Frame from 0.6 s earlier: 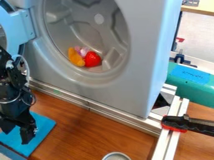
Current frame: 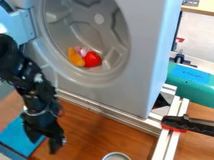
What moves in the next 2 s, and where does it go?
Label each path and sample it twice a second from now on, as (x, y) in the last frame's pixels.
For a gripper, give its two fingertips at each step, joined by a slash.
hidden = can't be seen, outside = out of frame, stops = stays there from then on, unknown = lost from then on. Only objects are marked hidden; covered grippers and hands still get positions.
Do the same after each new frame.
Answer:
tin can with silver lid: (116, 159) (116, 159) (116, 159) (123, 156) (130, 150)
black robot gripper: (34, 143)/(52, 154) (46, 159)/(66, 159) outside outside (93, 159)/(115, 159)

